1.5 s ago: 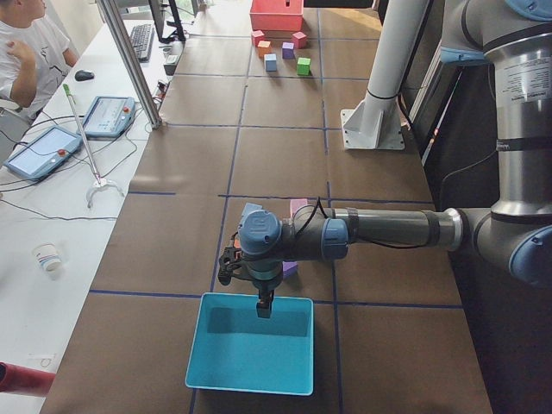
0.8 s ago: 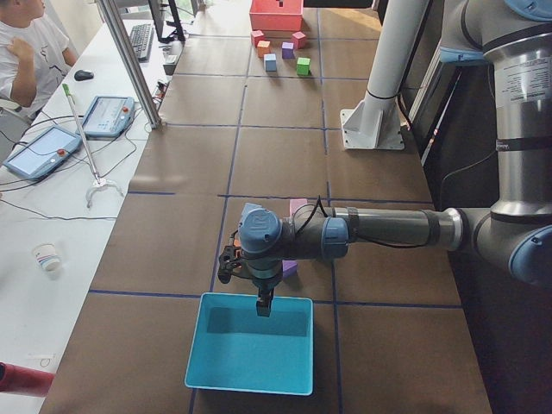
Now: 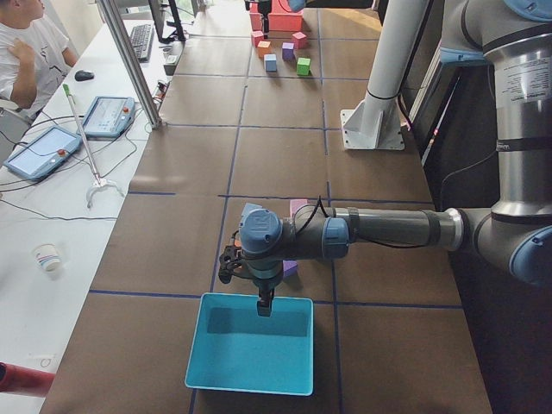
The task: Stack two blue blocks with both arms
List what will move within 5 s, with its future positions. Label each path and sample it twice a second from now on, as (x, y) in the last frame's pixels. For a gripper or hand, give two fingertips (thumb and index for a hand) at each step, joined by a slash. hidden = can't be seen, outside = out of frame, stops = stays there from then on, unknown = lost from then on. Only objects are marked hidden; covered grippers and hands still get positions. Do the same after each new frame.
light blue block: (271, 62) (271, 62) (271, 62) (268, 67) (264, 71) (264, 84) (266, 103) (267, 122) stops
person's hand: (16, 41)/(9, 46) (14, 43)/(7, 48) (13, 45)/(5, 51) (13, 46)/(6, 52) (14, 47)/(6, 52) (25, 54)/(19, 60) (44, 67)/(43, 73) (62, 79)/(65, 85) (61, 79)/(62, 87) stops
robot's left gripper: (269, 310)/(274, 278) (269, 310)/(274, 278) (269, 310)/(274, 278) (269, 310)/(274, 278) (269, 310)/(274, 278) (269, 310)/(274, 278) (269, 310)/(274, 278) (269, 310)/(274, 278) (269, 310)/(274, 278) (250, 298)/(259, 267) (233, 277)/(246, 249)
robot's right gripper: (266, 41)/(264, 33) (269, 57)/(267, 48) (272, 63)/(270, 54) (274, 68)/(272, 59) (268, 74)/(267, 69) (265, 100)/(265, 94) (269, 124)/(270, 116) (271, 128)/(272, 120) (262, 120)/(264, 108) (246, 72)/(246, 63) (259, 24)/(253, 16)

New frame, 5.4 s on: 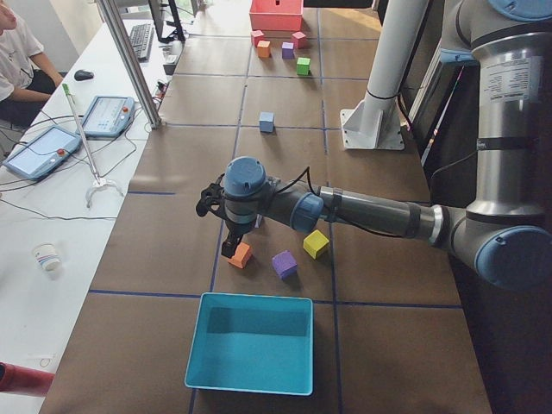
light blue block: (253, 216) (253, 216) (253, 216) (253, 216) (253, 214) (252, 202) (246, 149) (253, 132) (261, 119) (267, 111) (267, 111)
robot's left gripper: (235, 248)/(248, 222) (250, 223)/(258, 201) (250, 217)/(258, 198) (248, 220)/(256, 201) (250, 226)/(258, 208) (250, 212)/(255, 201) (244, 159)/(246, 149) (252, 123)/(254, 115) (263, 120)/(264, 113) stops

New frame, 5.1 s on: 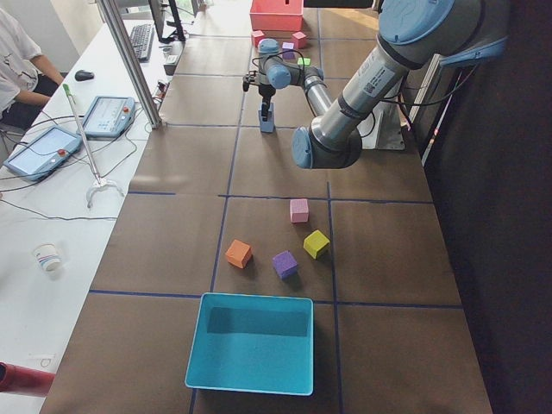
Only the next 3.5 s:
robot's left gripper: (265, 121)/(267, 110) (262, 110)/(265, 98) (246, 142)/(255, 127) (239, 220)/(251, 197) (266, 282)/(275, 254) (271, 300)/(279, 270) (273, 293)/(281, 264) (275, 295)/(282, 265)

